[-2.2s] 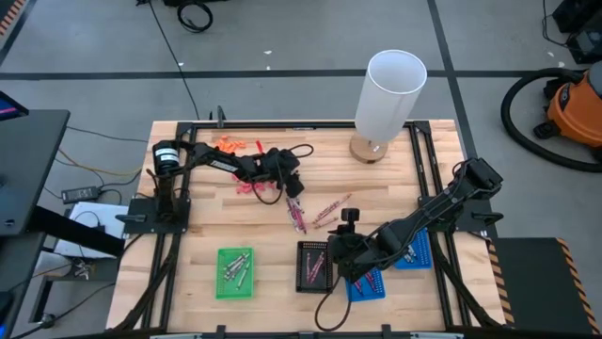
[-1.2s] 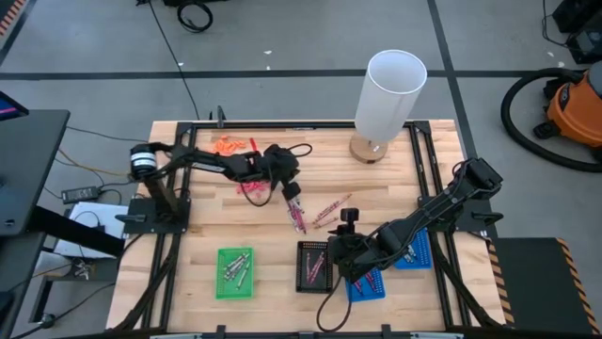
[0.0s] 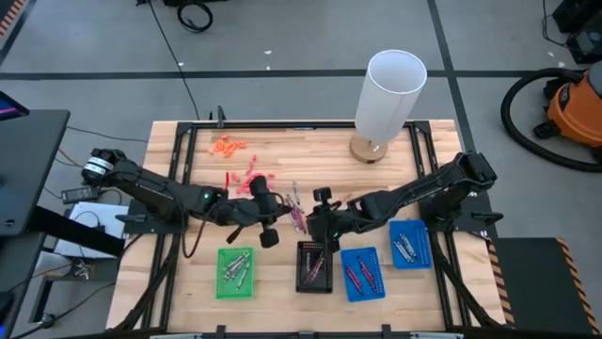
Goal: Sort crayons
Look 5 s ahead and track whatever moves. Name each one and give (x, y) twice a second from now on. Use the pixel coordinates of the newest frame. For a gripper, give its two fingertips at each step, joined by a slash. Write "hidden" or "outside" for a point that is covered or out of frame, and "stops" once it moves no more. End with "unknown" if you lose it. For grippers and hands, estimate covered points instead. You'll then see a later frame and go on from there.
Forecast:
silver crayon: (292, 206) (304, 212) (316, 211) (321, 210) (321, 210) (320, 209) (317, 208) (327, 221) hidden hidden hidden
robot's left gripper: (290, 207)/(291, 208) (300, 209)/(300, 211) (317, 208)/(317, 209) (325, 206)/(325, 208) (326, 205)/(326, 206) (326, 206)/(326, 208) (326, 203)/(326, 206) (321, 203)/(321, 217) (309, 212)/(309, 224) (305, 216)/(304, 228) (304, 226)/(301, 238)
robot's right gripper: (308, 224)/(307, 218) (306, 221)/(305, 214) (309, 215)/(309, 208) (309, 213)/(309, 206) (308, 212)/(308, 205) (309, 211)/(309, 204) (308, 208)/(308, 206) (316, 225)/(316, 222) (372, 240)/(373, 238) (402, 244)/(404, 243) (408, 250)/(410, 248)

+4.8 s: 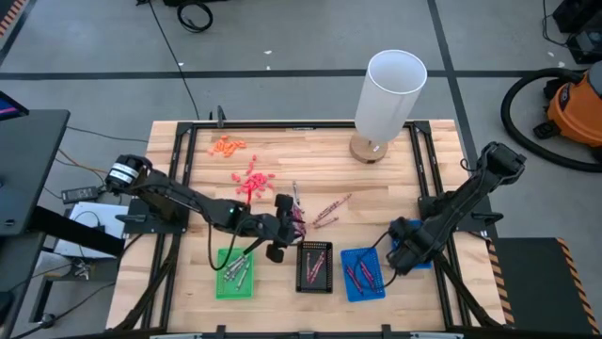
robot's right gripper: (409, 248)/(411, 246) (407, 250)/(411, 247) (394, 244)/(398, 239) (364, 229)/(367, 223) (347, 215)/(350, 209) (340, 205)/(343, 196) (341, 203)/(343, 194) (344, 200)/(346, 191) (347, 212)/(347, 204) (350, 211)/(351, 205) (352, 212)/(352, 211)

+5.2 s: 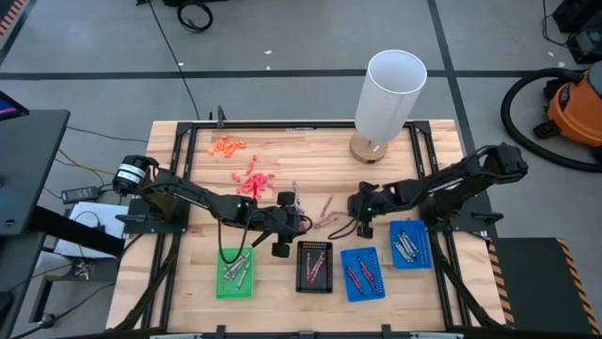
light pink crayon: (341, 213) (328, 239) (313, 263) (309, 262) stops
robot's left gripper: (306, 220)/(305, 232) (297, 223)/(295, 234) (289, 220)/(288, 232) (287, 227)/(285, 239) (289, 226)/(287, 238) (299, 215)/(298, 227) (300, 197)/(302, 208) (297, 201)/(298, 212) (294, 207)/(295, 218) stops
robot's right gripper: (349, 215)/(349, 213) (330, 240)/(330, 238) (321, 259)/(321, 257) (321, 263)/(319, 259) (322, 250)/(318, 244) (336, 226)/(335, 220) (329, 215)/(330, 208) (325, 222)/(325, 215) (321, 210)/(321, 203) (322, 212)/(320, 206) (326, 209)/(324, 205)

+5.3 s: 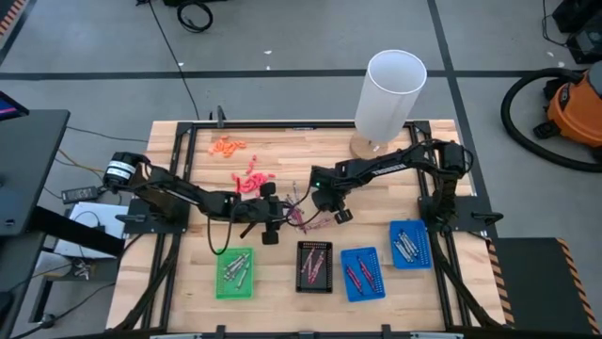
robot's right gripper: (327, 211)/(325, 207) (327, 207)/(326, 207) (324, 208)/(324, 207) (325, 220)/(325, 218) (333, 241)/(332, 240) (318, 256)/(317, 255) (311, 264)/(310, 262) (313, 261)/(311, 258) (312, 254)/(309, 249) (318, 226)/(318, 219) (332, 221)/(332, 215)

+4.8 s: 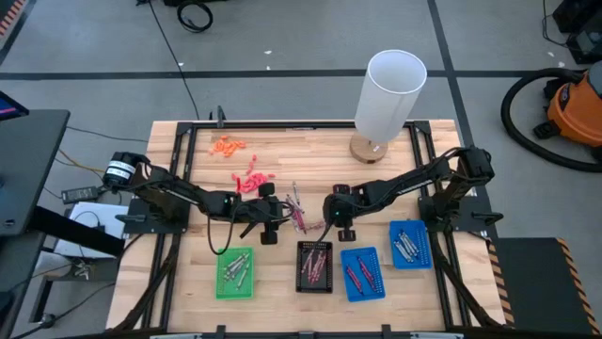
light pink crayon: (325, 223) (325, 223) (325, 222) (326, 222) (329, 222) (332, 222) (328, 237) (323, 252) (320, 257) (316, 261) (315, 262)
light pink crayon: (317, 224) (317, 224) (315, 215) (313, 209) stops
robot's right gripper: (332, 222)/(332, 216) (335, 222)/(334, 217) (336, 222)/(336, 219) (337, 222)/(337, 220) (339, 220)/(339, 218) (345, 224)/(345, 222) (351, 237)/(351, 235) (331, 255)/(330, 253) (325, 258)/(324, 256) (328, 256)/(324, 253) (314, 233)/(312, 227)

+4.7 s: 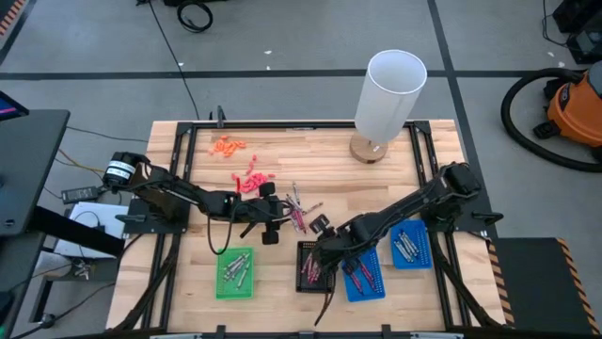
light pink crayon: (313, 208) (313, 208) (313, 208) (313, 208) (313, 208) (313, 208) (312, 209) (313, 208) (313, 226) (313, 248) (313, 261)
robot's right gripper: (325, 249)/(321, 243) (310, 227)/(308, 221) (310, 213)/(308, 207) (310, 210)/(309, 203) (309, 209)/(307, 200) (309, 211)/(308, 203) (312, 212)/(311, 205) (313, 209)/(313, 207) (315, 219)/(314, 217) (315, 251)/(314, 249) (317, 263)/(316, 260)

